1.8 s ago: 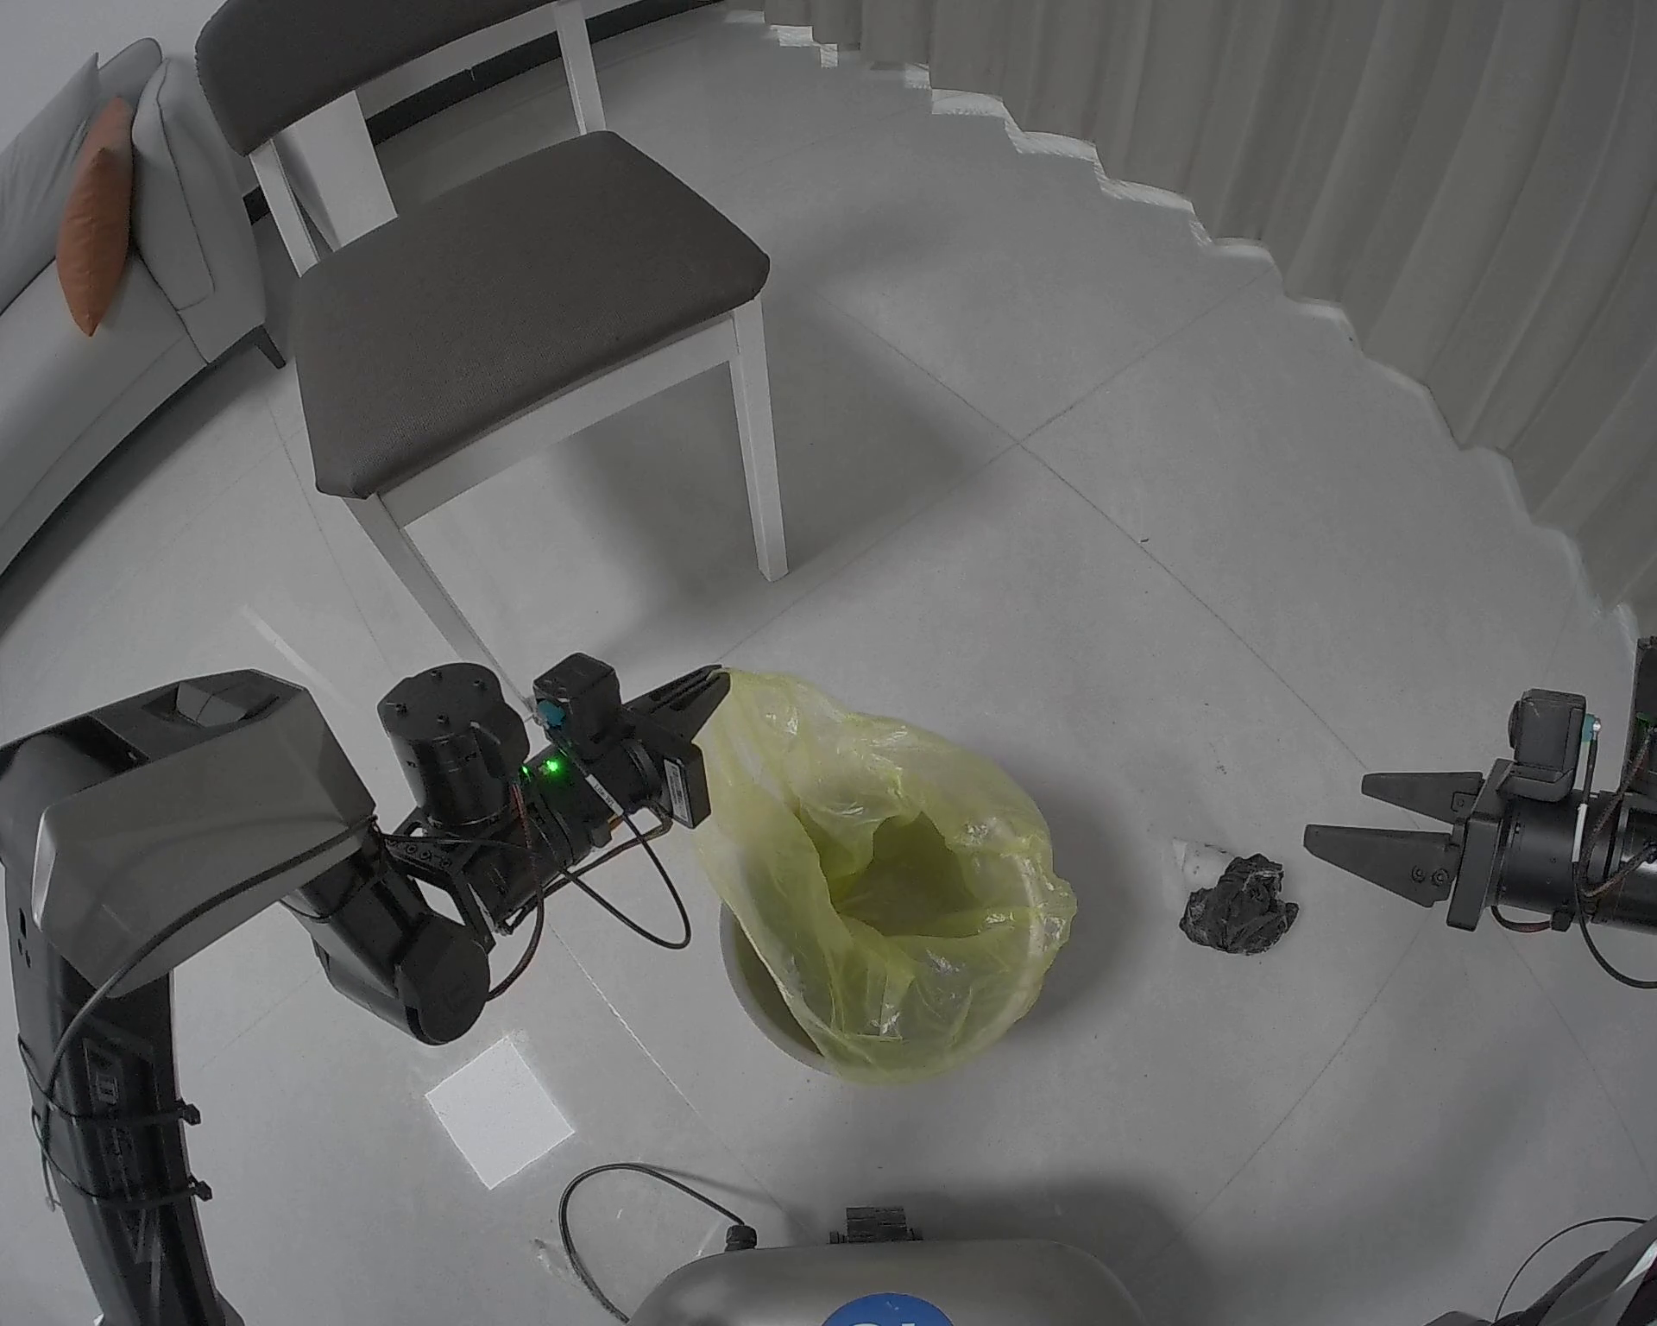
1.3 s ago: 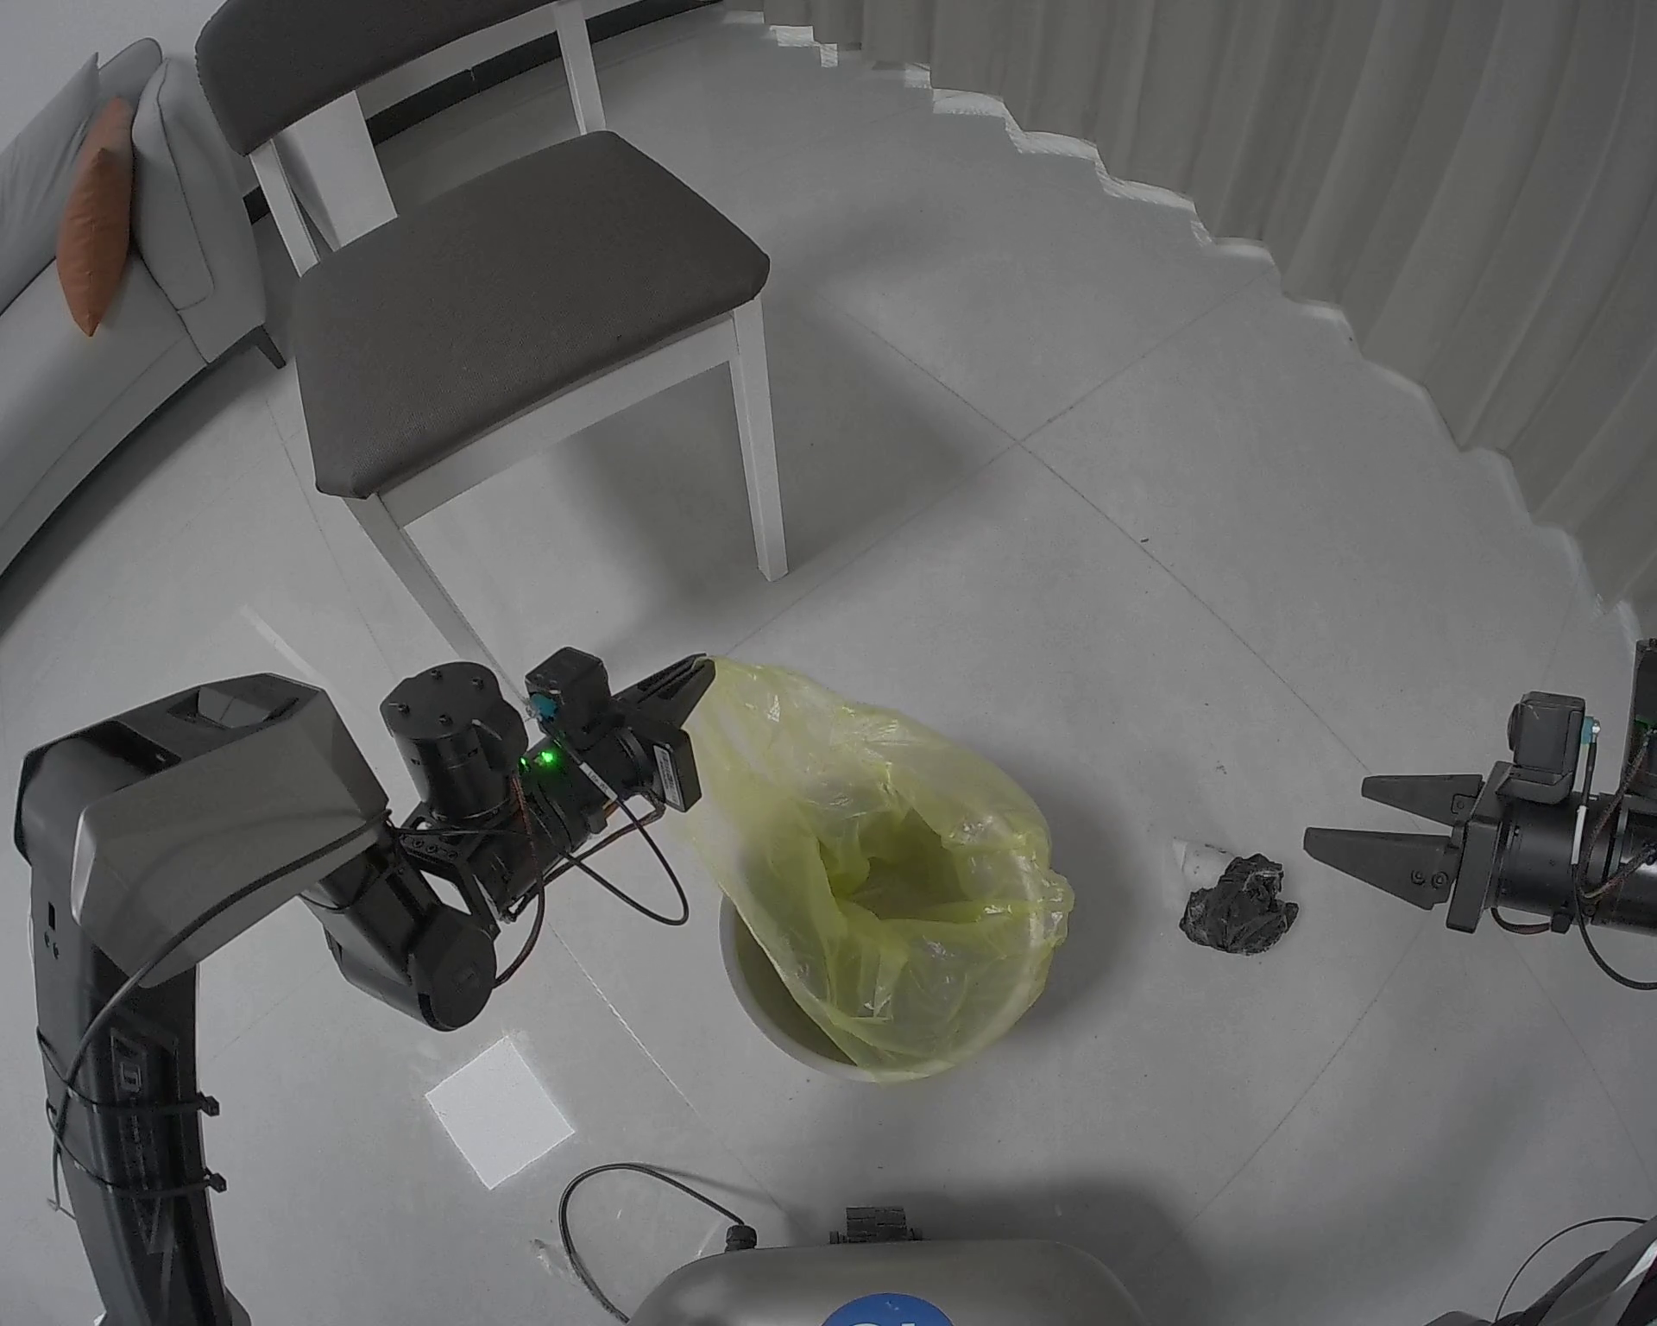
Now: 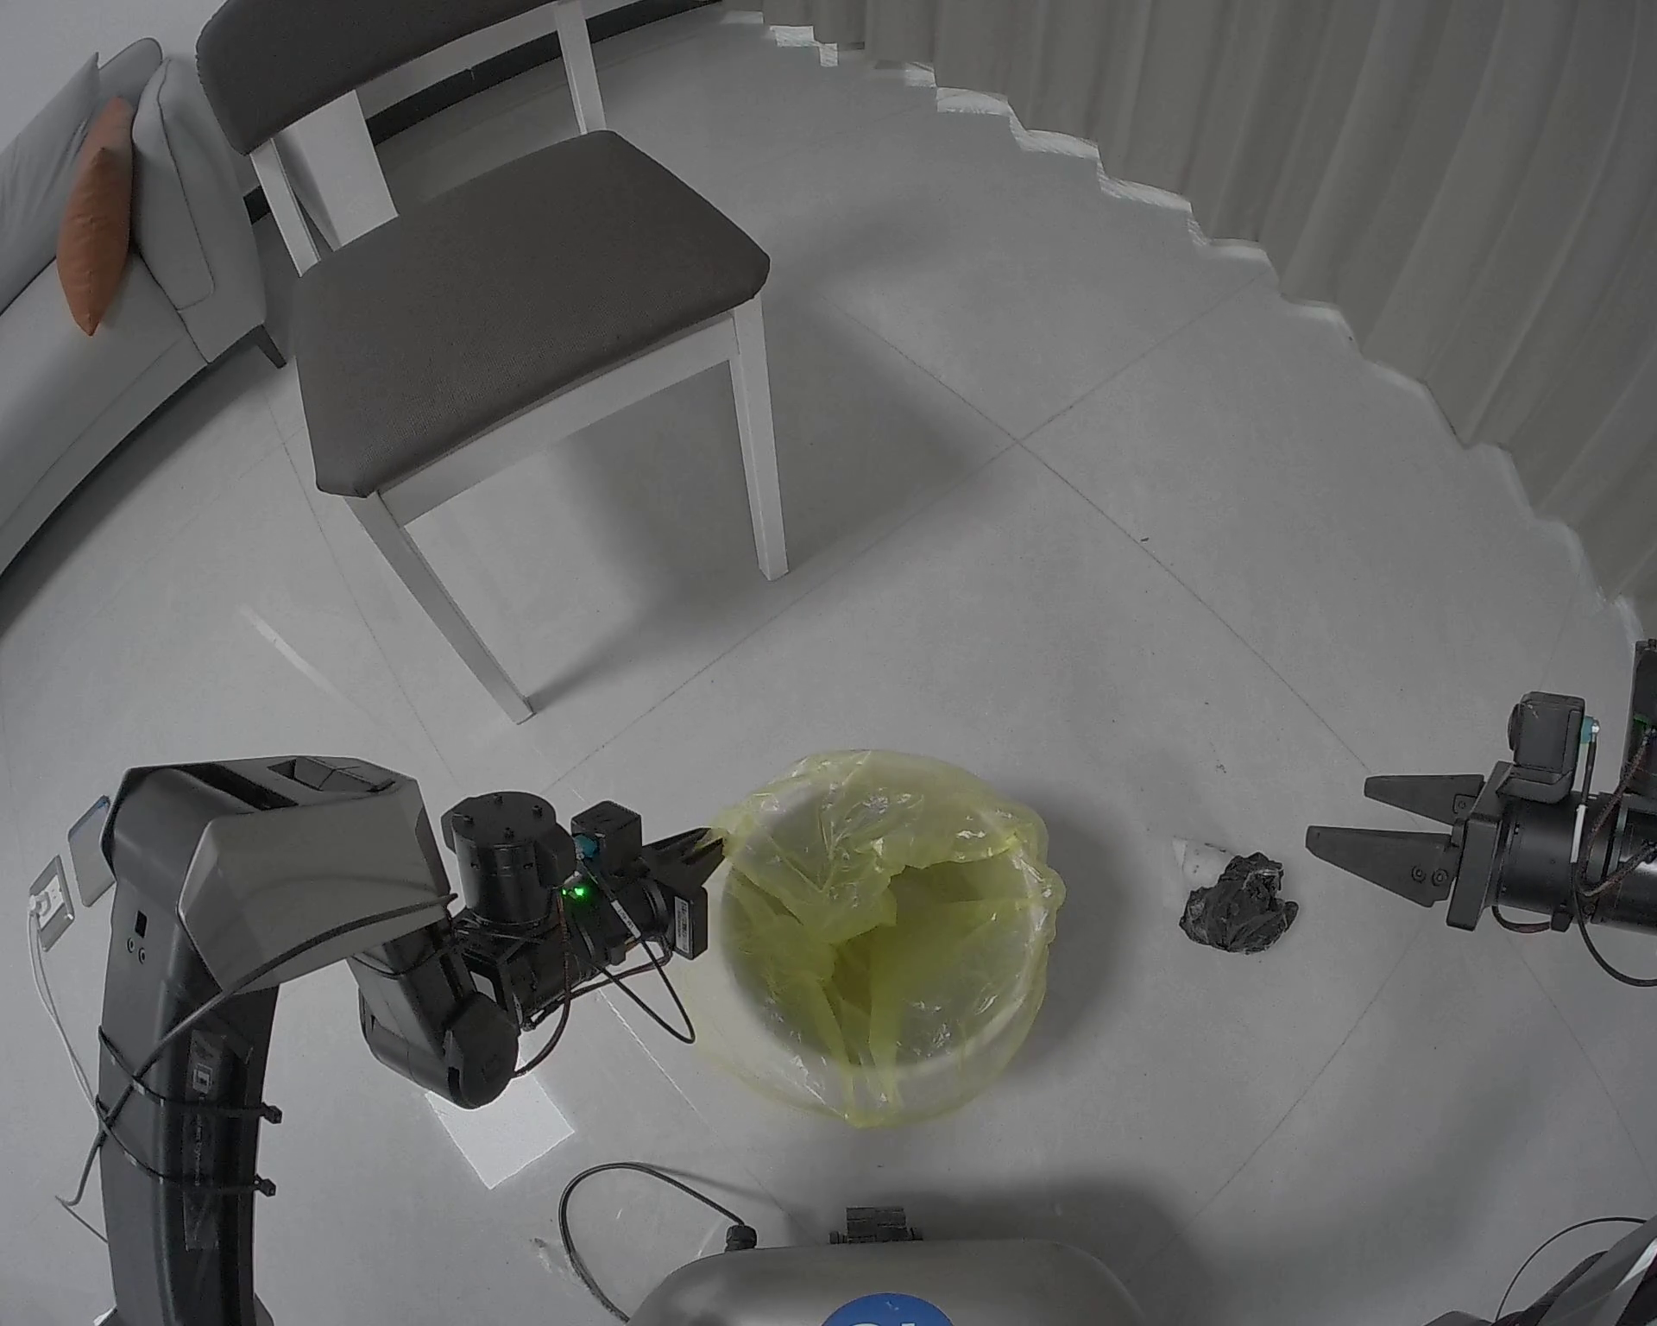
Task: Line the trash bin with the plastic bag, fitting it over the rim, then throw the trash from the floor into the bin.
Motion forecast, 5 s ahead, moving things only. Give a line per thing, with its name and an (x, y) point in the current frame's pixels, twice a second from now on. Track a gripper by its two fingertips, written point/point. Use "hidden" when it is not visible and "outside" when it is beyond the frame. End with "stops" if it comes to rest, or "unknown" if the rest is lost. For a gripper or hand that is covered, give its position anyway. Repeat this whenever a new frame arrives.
crumpled black and white trash: (1235, 896) (1235, 896) (1235, 896) (1235, 896) (1235, 896) (1235, 896) (1235, 896) (1235, 896) (1235, 896) (1224, 882) (1194, 786)
robot's left gripper: (713, 842)/(728, 849) (592, 846)/(696, 895) (592, 865)/(693, 911) (633, 889)/(731, 937) (552, 898)/(652, 943) (524, 849)/(631, 896) (531, 799)/(657, 868) (504, 793)/(639, 883) (493, 813)/(629, 909) (490, 838)/(623, 935) (484, 858)/(616, 953)
robot's right gripper: (1321, 820)/(1376, 778) (1319, 824)/(1375, 785) (1332, 822)/(1388, 789) (1338, 821)/(1395, 791) (1336, 819)/(1394, 790) (1312, 797)/(1379, 754) (1272, 823)/(1343, 783) (1243, 873)/(1310, 835) (1235, 891)/(1300, 856) (1261, 888)/(1264, 886) (1294, 785)/(1297, 782)

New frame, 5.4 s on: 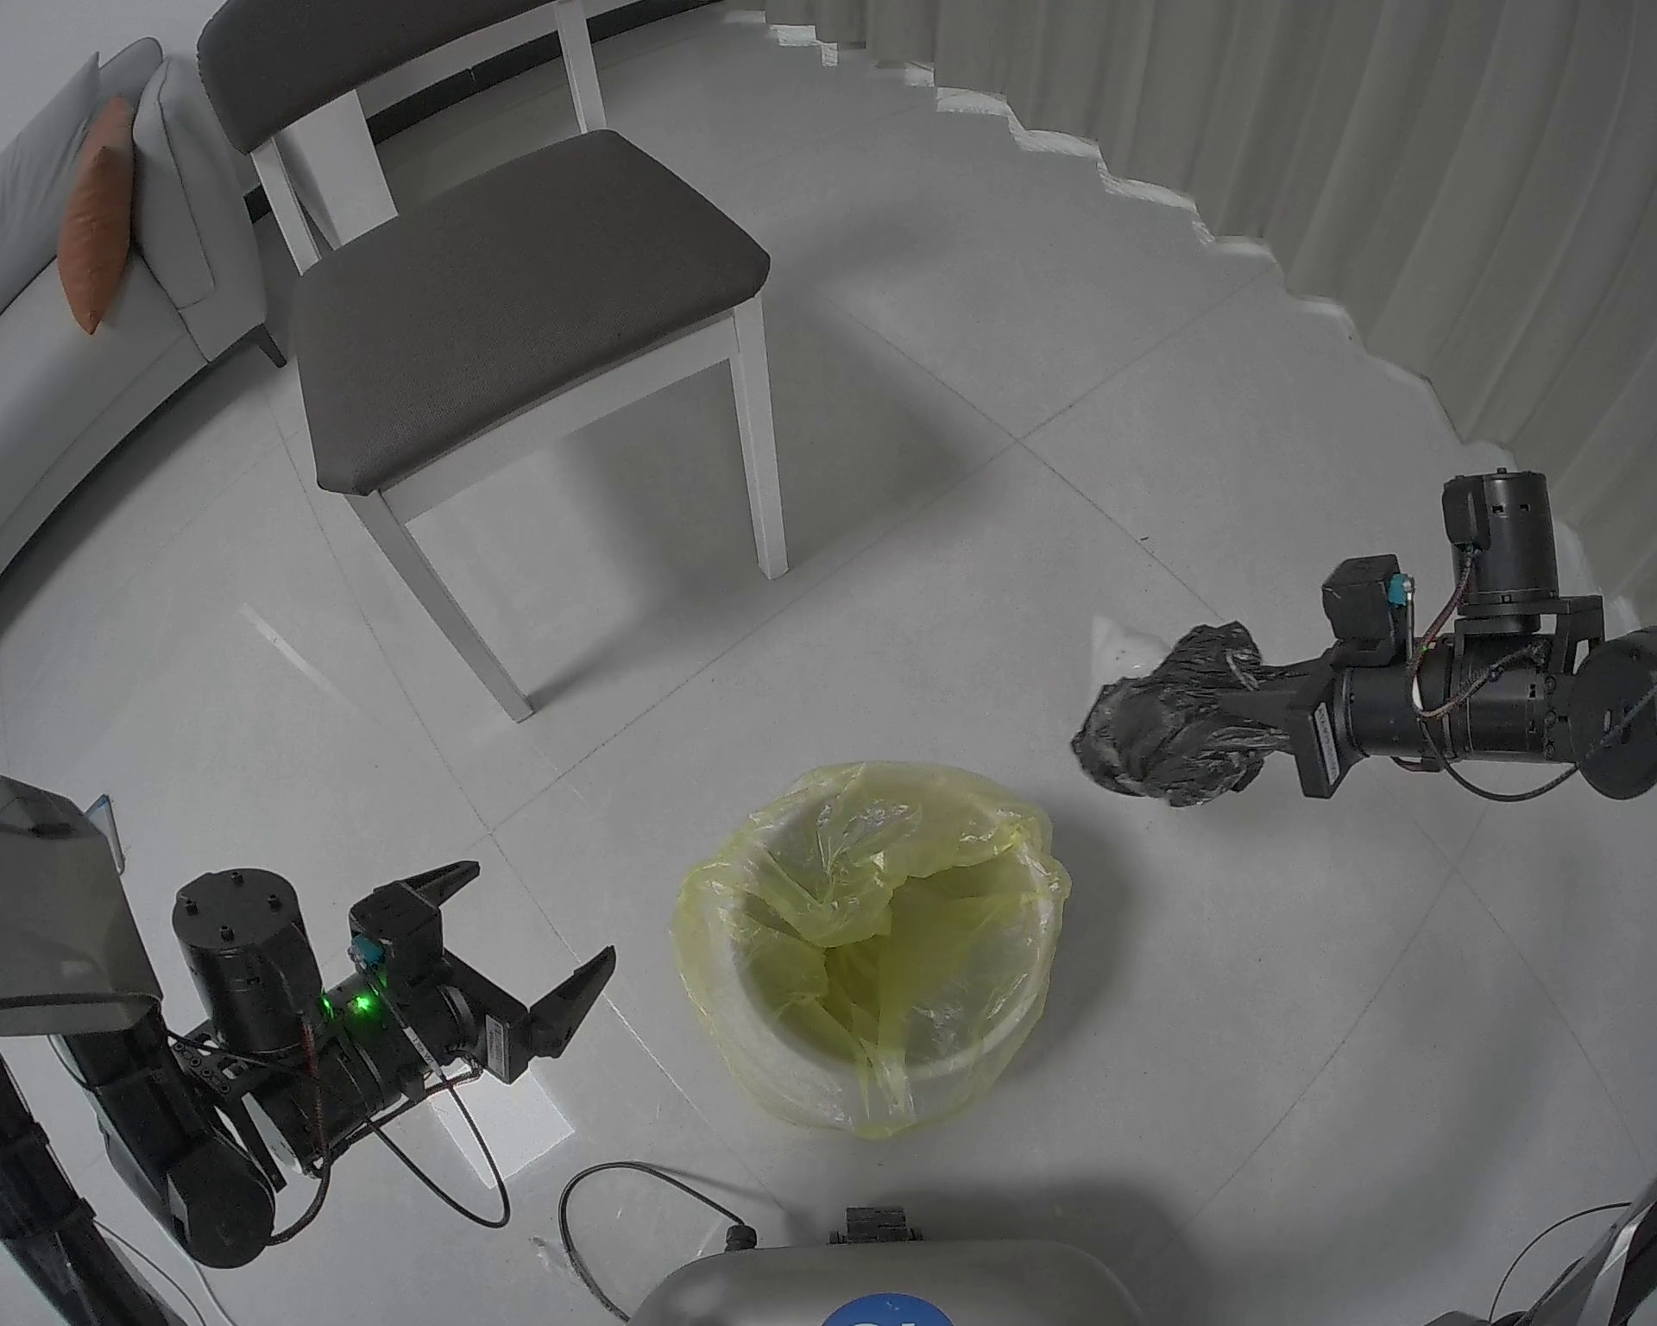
crumpled black and white trash: (1170, 710) (1033, 821) (961, 909) (919, 922) (901, 896) (905, 909) (905, 916) (918, 921) (946, 926) (937, 912) (935, 914)
robot's left gripper: (479, 881)/(608, 970) (491, 887)/(616, 967) (502, 886)/(627, 963) (510, 888)/(635, 966) (511, 891)/(637, 968) (512, 892)/(639, 969) (513, 892)/(641, 971) (514, 894)/(642, 974) (513, 888)/(642, 969) (516, 887)/(645, 969) (523, 876)/(652, 956)
robot's right gripper: (1231, 685)/(1236, 681) (1101, 791)/(1106, 784) (1005, 873)/(1010, 867) (952, 889)/(957, 884) (936, 867)/(941, 863) (939, 899)/(944, 895) (931, 889)/(935, 885) (939, 884)/(943, 880) (979, 894)/(983, 890) (960, 883)/(965, 879) (956, 890)/(960, 886)

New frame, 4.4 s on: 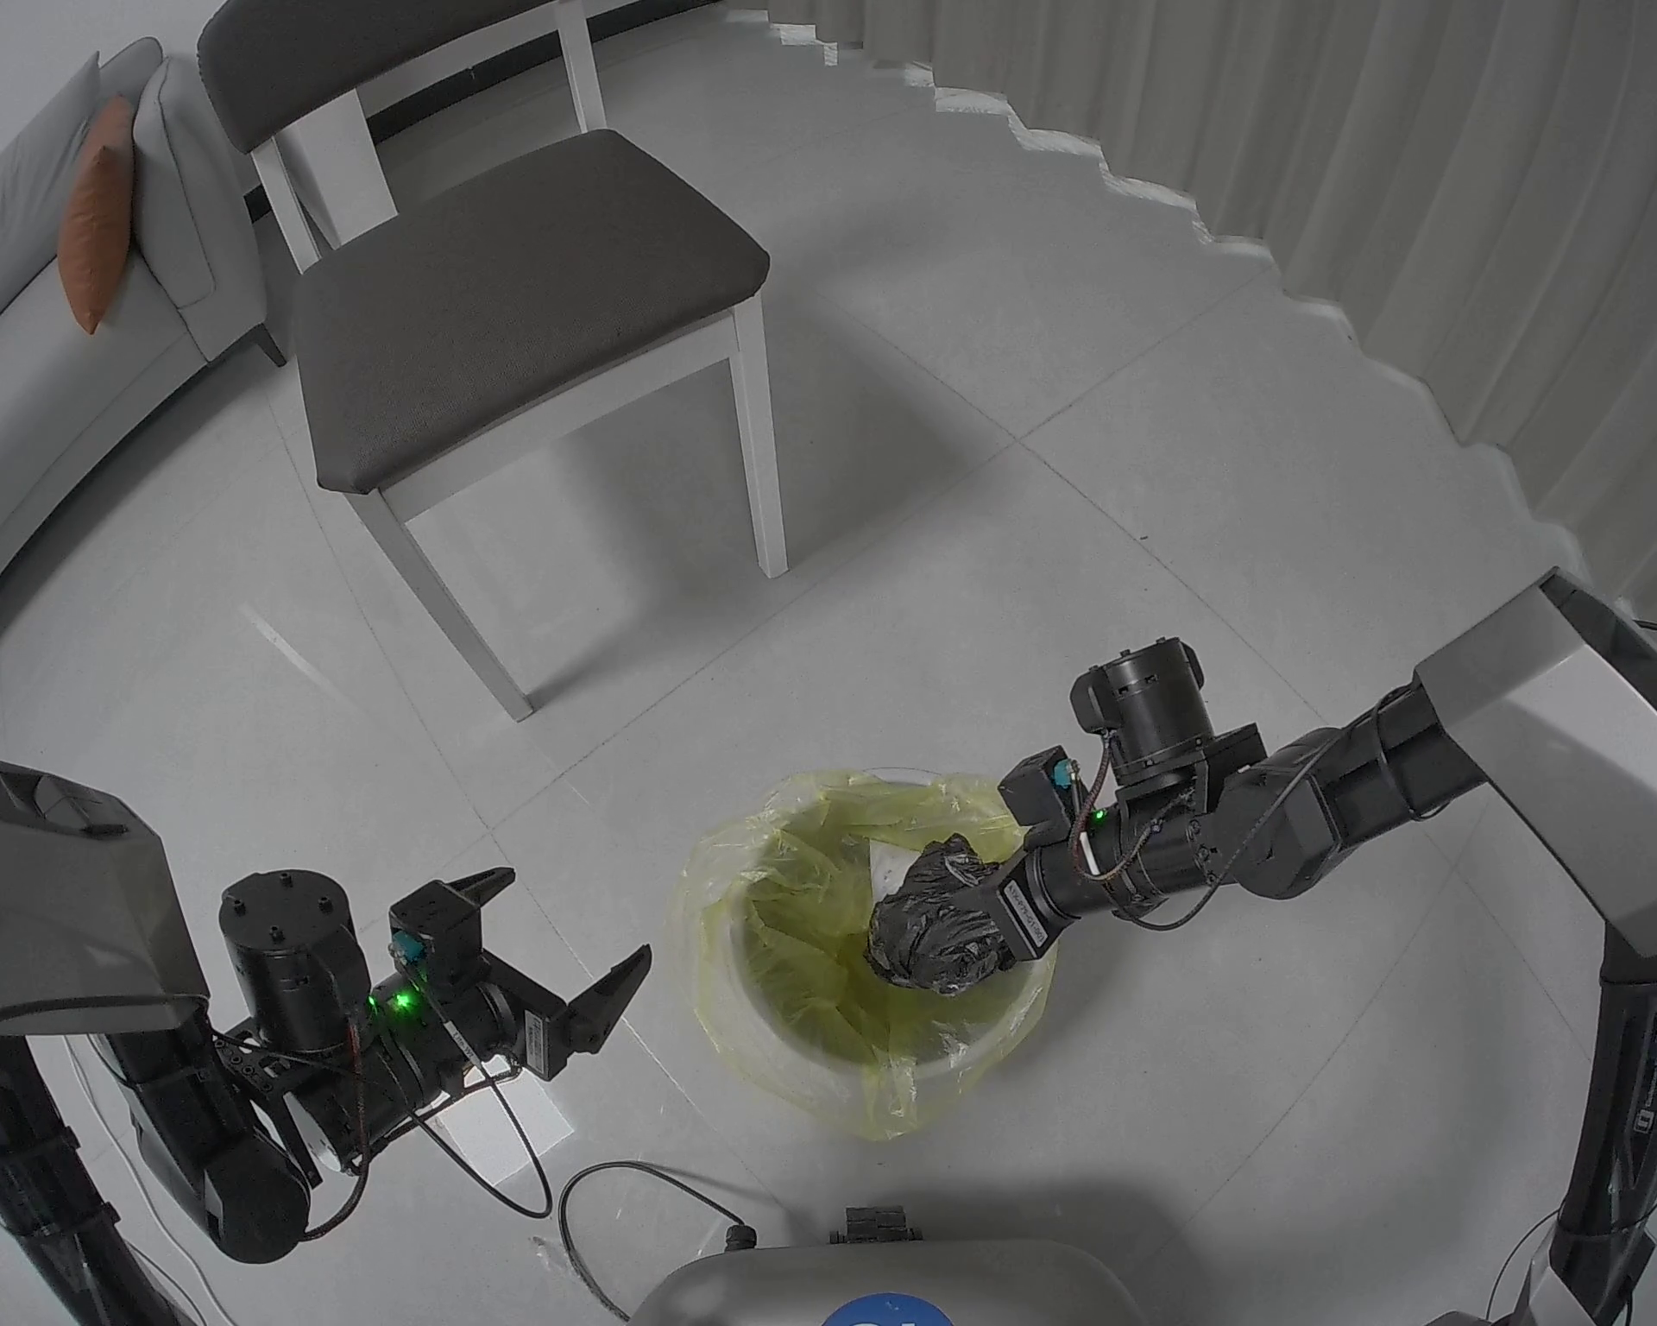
yellow plastic bag: (870, 948) (873, 948) (874, 948) (873, 948) (871, 948) (873, 974) (875, 996) stops
round white trash bin: (891, 932) (891, 932) (891, 932) (891, 932) (891, 932) (892, 959) (892, 981) stops
crumpled black and white trash: (937, 912) (936, 913) (934, 918) (932, 927) (938, 925) (944, 928) (949, 942) stops
robot's left gripper: (515, 888)/(644, 969) (518, 886)/(647, 968) (584, 772)/(716, 846) (658, 756)/(774, 836) (672, 743)/(796, 817) (671, 745)/(804, 815) (703, 794)/(818, 882) (729, 789)/(833, 874) (763, 790)/(861, 876) (786, 778)/(872, 855) (827, 809)/(832, 813)
robot's right gripper: (966, 883)/(970, 879) (954, 893)/(958, 889) (964, 883)/(968, 879) (960, 898)/(965, 894) (963, 896)/(967, 892) (971, 896)/(975, 892) (974, 913)/(978, 909) (982, 931)/(986, 927) (984, 926)/(988, 922) stops

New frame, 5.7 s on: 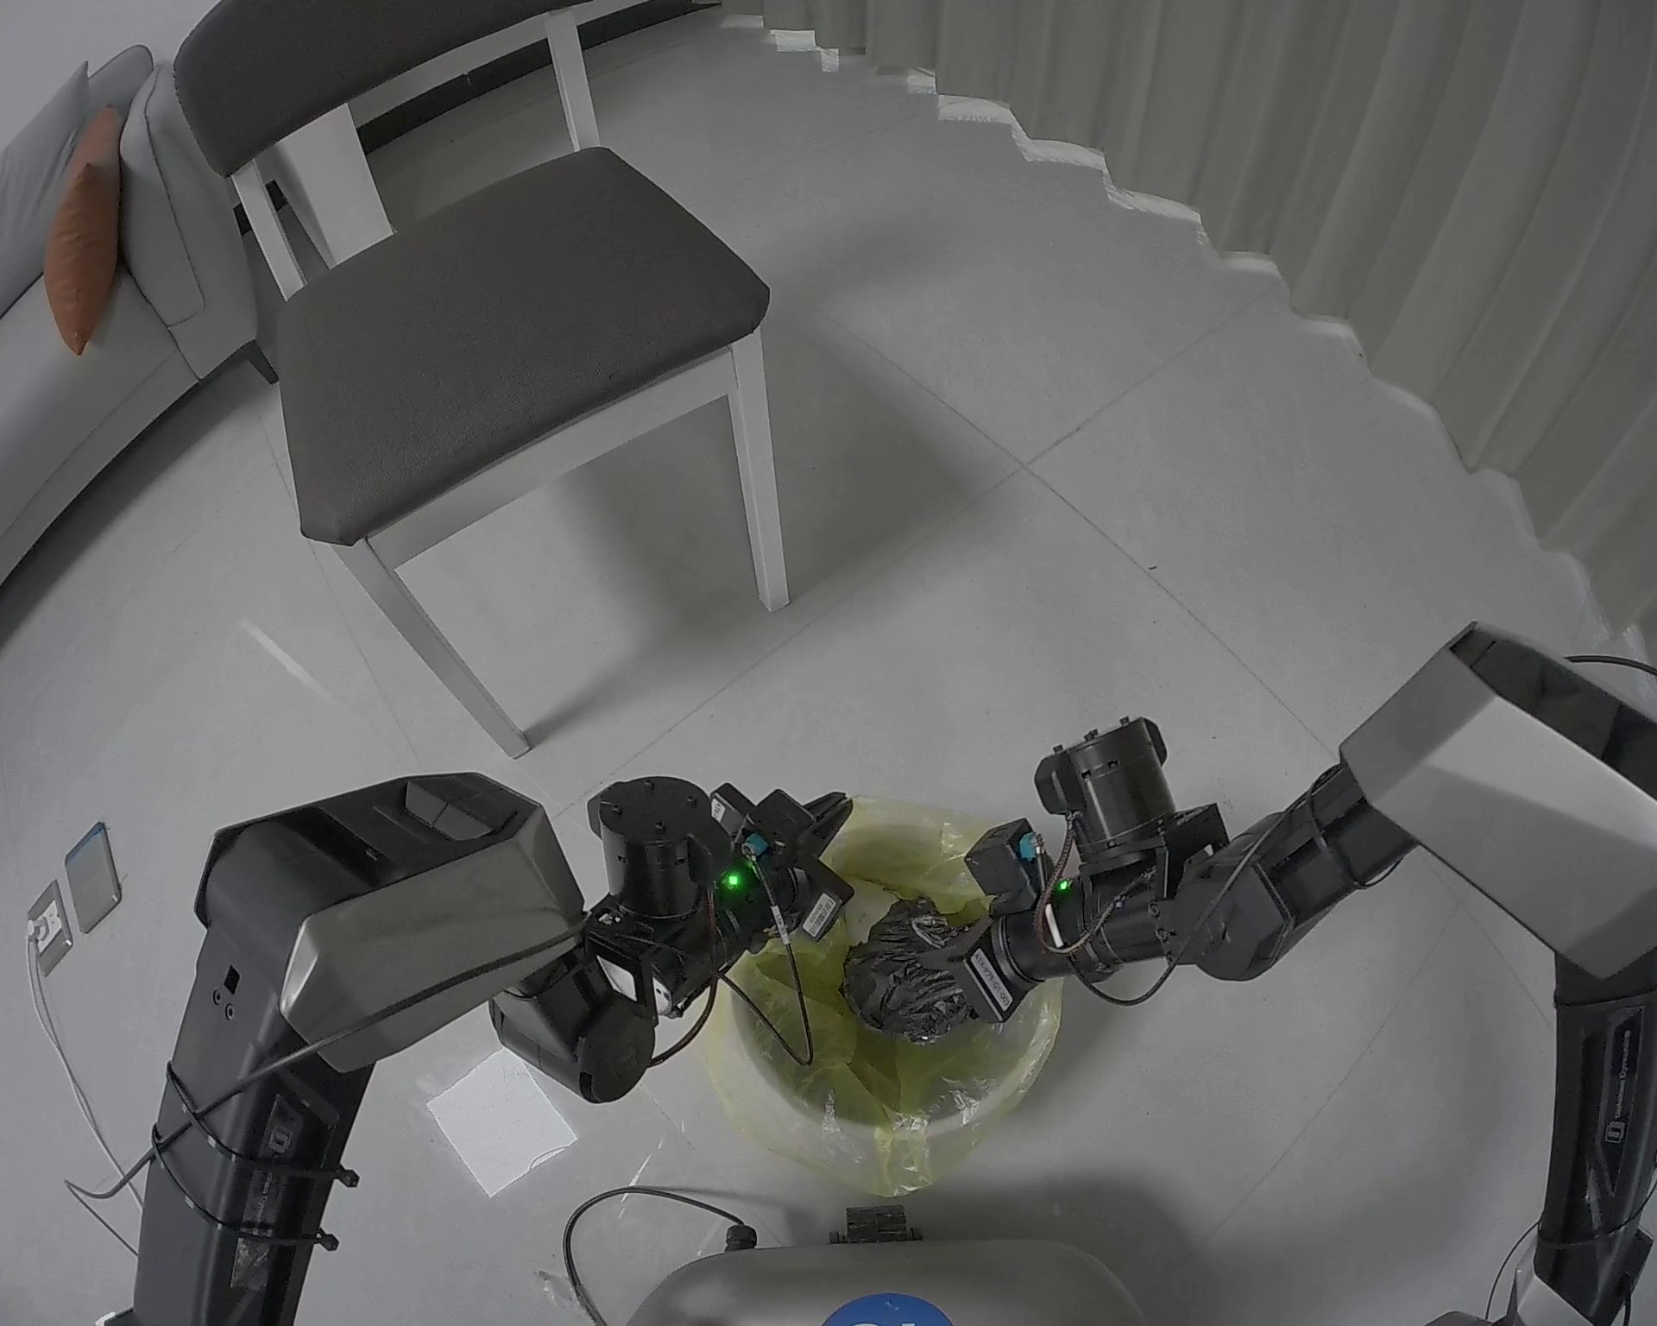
yellow plastic bag: (878, 994) (878, 990) (879, 985) (884, 978) (886, 979) (897, 992) (909, 1001) stops
crumpled black and white trash: (909, 966) (898, 986) (892, 1004) (897, 1017) (898, 1023) (903, 1033) (910, 1043) stops
robot's left gripper: (847, 807)/(852, 812) (835, 808)/(840, 813) (818, 788)/(823, 792) (822, 792)/(827, 796) (814, 799)/(820, 802) (816, 824)/(821, 828) (753, 793)/(858, 855) (681, 770)/(789, 826) (661, 749)/(773, 800) (587, 708)/(707, 758) (518, 694)/(640, 743)
robot's right gripper: (931, 942)/(935, 937) (908, 993)/(912, 989) (900, 1017)/(904, 1012) (873, 1044)/(940, 964) (897, 994)/(972, 910) (992, 878)/(1071, 796) (1038, 823)/(1119, 748) (1066, 807)/(1147, 738) (1070, 826)/(1151, 757) (1029, 863)/(1107, 796) (1004, 883)/(1078, 820)

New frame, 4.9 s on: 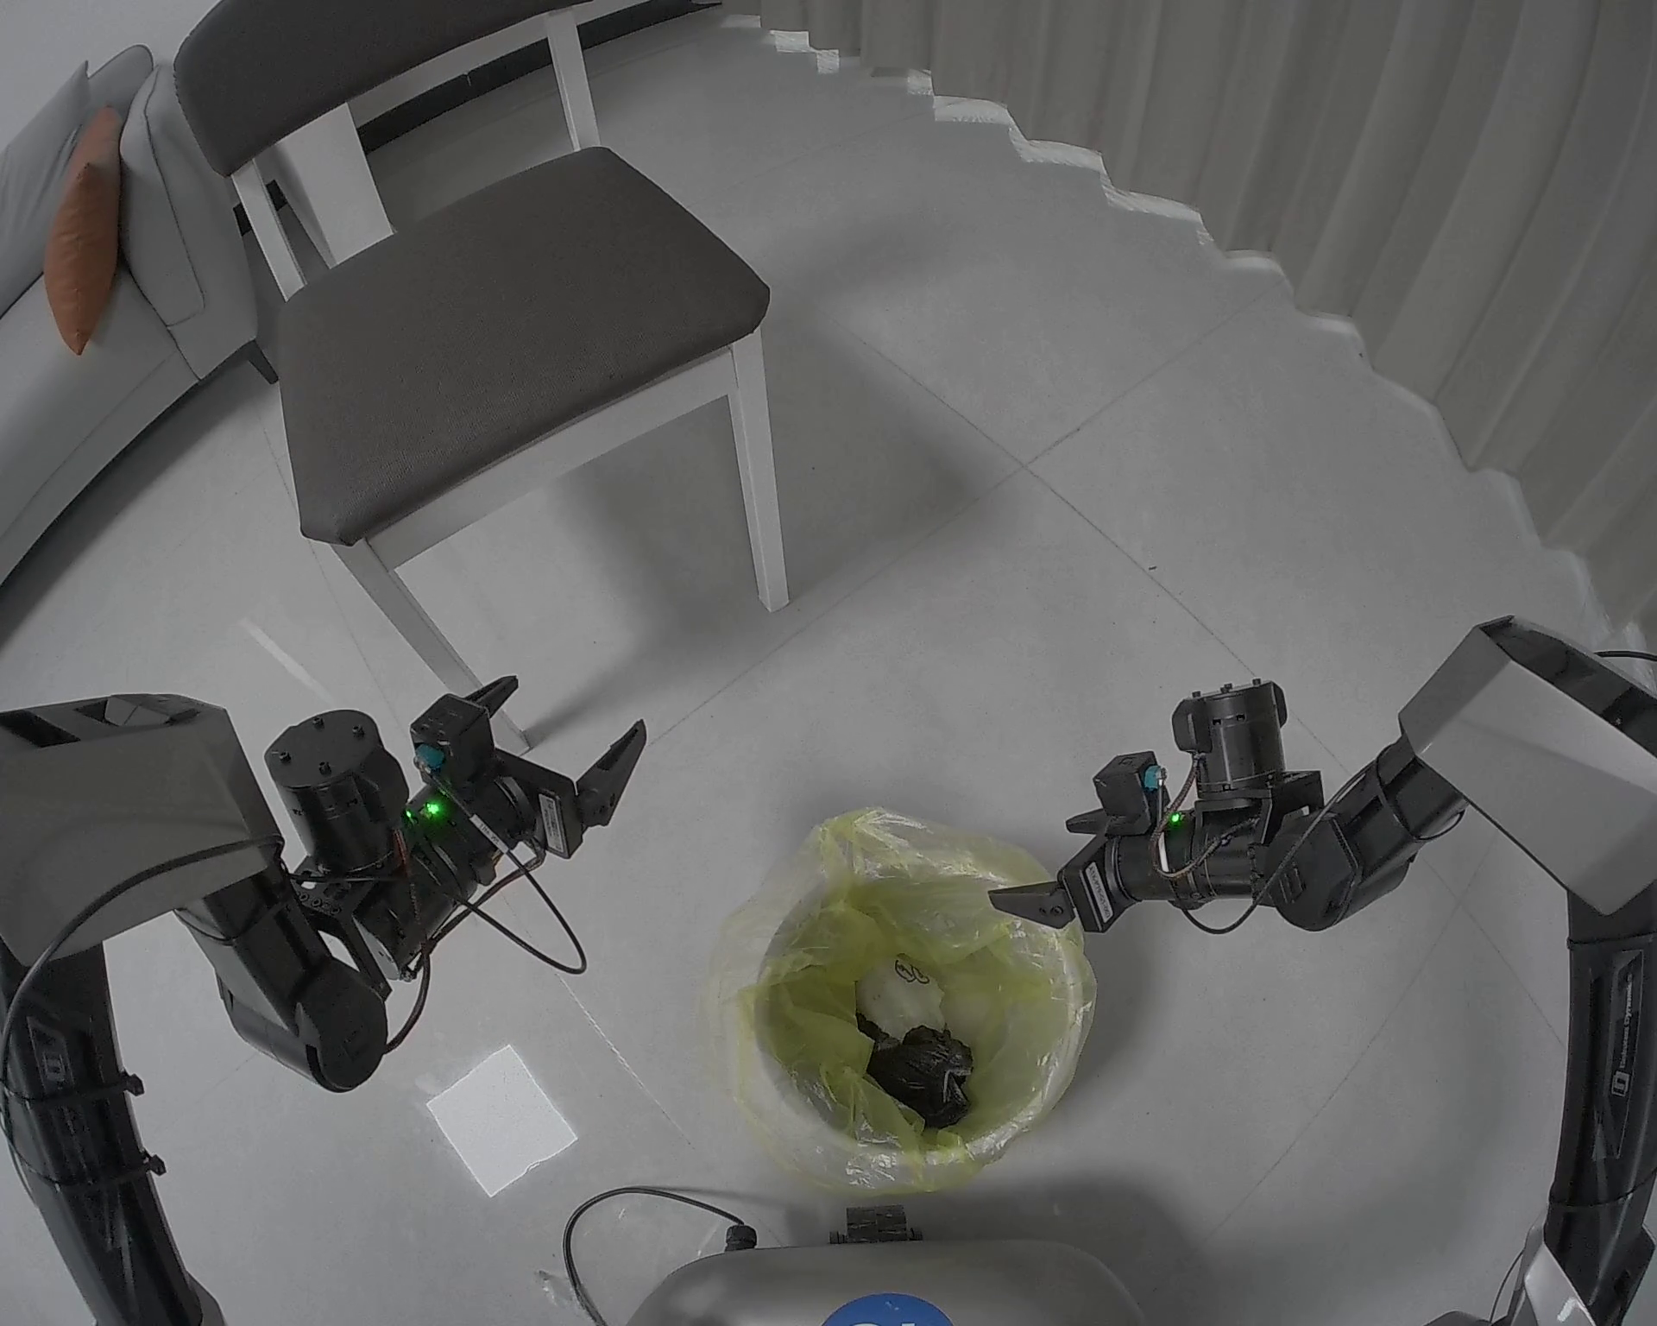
yellow plastic bag: (909, 1000) (919, 974) (906, 945) (909, 937) (909, 937) (907, 941) (904, 944) stops
round white trash bin: (919, 1005) (932, 982) (916, 950) (924, 948) (924, 948) (920, 951) (916, 954) stops
crumpled black and white trash: (914, 1046) (919, 1026) (916, 994) (914, 994) stops
robot's left gripper: (520, 691)/(642, 740) (513, 698)/(634, 747) (518, 704)/(638, 752) (519, 715)/(638, 763) (522, 715)/(641, 764) (523, 718)/(643, 767) (527, 722)/(646, 772) (529, 730)/(648, 779) (492, 723)/(608, 763) (416, 687)/(537, 723) (256, 705)/(384, 740)
robot's right gripper: (1004, 880)/(1079, 817) (1044, 858)/(1051, 852) (1046, 847)/(1054, 840) (1015, 868)/(1091, 805) (1041, 842)/(1087, 805) (1072, 812)/(1075, 809) (1054, 839)/(1057, 836) (1046, 865)/(1050, 862) (1089, 821)/(1164, 769) (1184, 701)/(1268, 651) (1416, 604)/(1504, 569)

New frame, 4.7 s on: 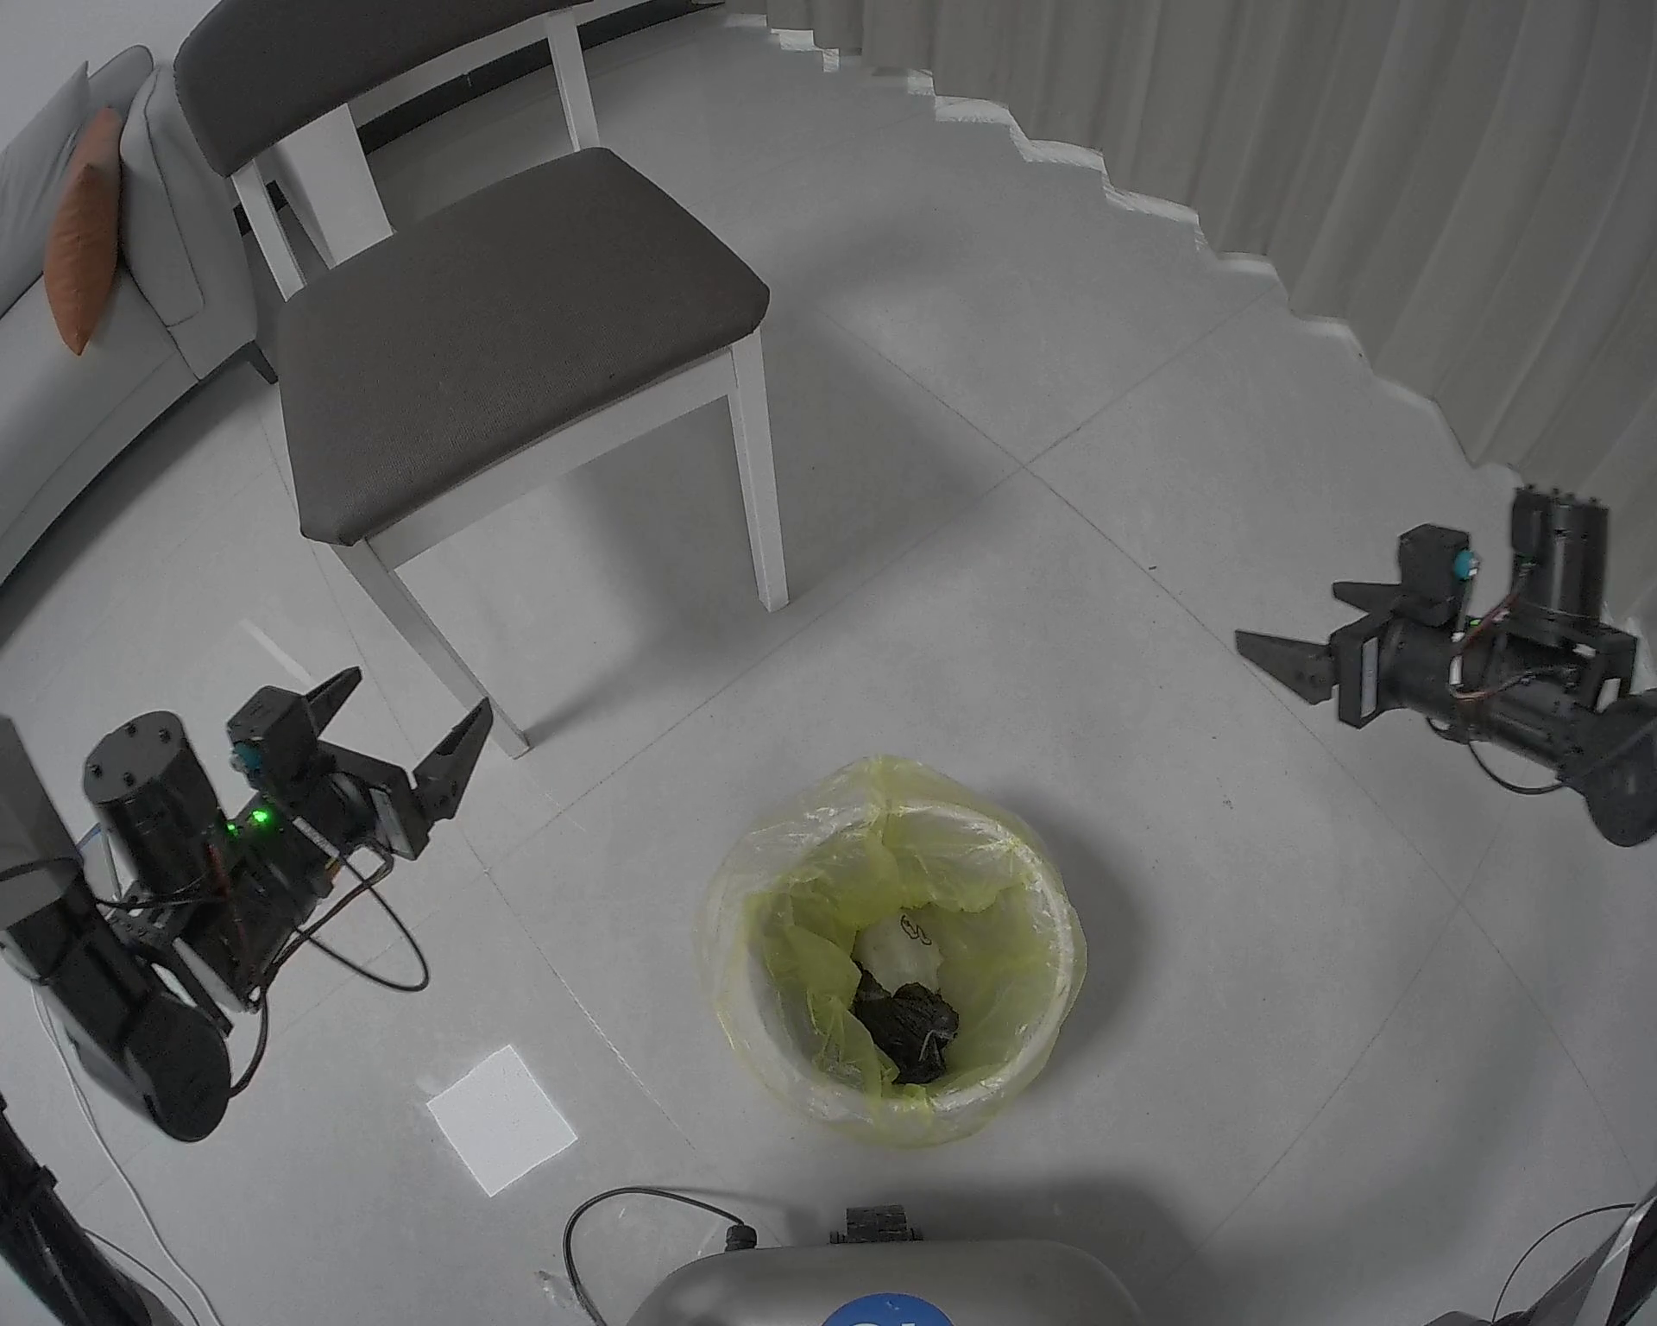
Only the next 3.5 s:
robot's left gripper: (359, 685)/(485, 722) (201, 740)/(326, 779) (72, 939)/(185, 1003) (98, 1120)/(216, 1176) (90, 1118)/(209, 1184) stops
robot's right gripper: (1256, 622)/(1349, 582) (1522, 682)/(1596, 640) (1627, 967)/outside (1543, 1127)/(1620, 1057) (1550, 1123)/(1632, 1055) (1596, 1071)/outside (1582, 1086)/(1648, 1050) (1610, 1057)/outside

